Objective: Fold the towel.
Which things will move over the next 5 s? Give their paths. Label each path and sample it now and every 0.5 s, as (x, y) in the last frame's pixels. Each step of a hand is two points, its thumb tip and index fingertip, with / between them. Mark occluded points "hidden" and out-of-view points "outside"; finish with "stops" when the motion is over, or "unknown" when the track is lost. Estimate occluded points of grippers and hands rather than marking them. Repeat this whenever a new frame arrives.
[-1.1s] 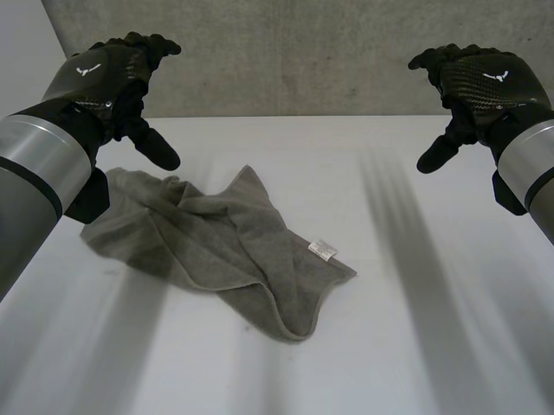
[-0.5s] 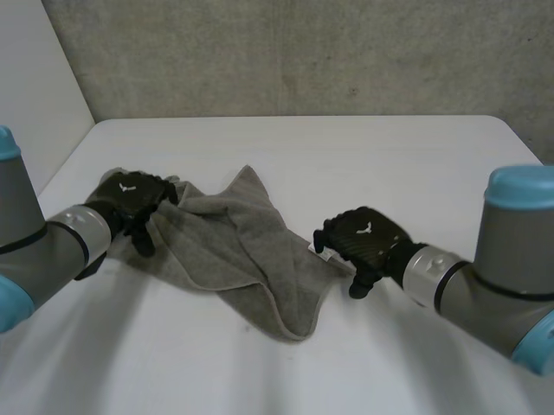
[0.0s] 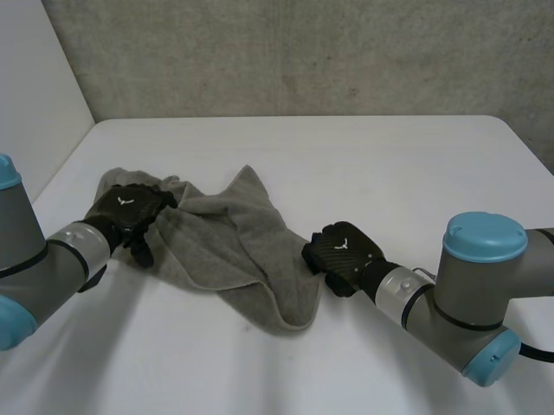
gray towel: (223, 242) (231, 232) (238, 222) (236, 224) (235, 223) (249, 205) (272, 175) (260, 197) (193, 170) (178, 187) (170, 190)
left black robot hand: (146, 263)/(175, 206) (142, 242)/(164, 200) (138, 220)/(154, 195) (140, 246)/(167, 212) (139, 236)/(156, 214) (104, 184)/(115, 161) (50, 110)/(61, 77) (108, 151)/(123, 128) outside (84, 73)/(100, 38) outside
right black robot hand: (338, 290)/(313, 270) (374, 260)/(351, 239) (410, 230)/(390, 209) (410, 243)/(388, 225) (408, 249)/(387, 233) (455, 189)/(437, 171) (535, 86)/(519, 65) (506, 111)/(487, 106) outside (382, 191)/(361, 127) (321, 212)/(304, 158)

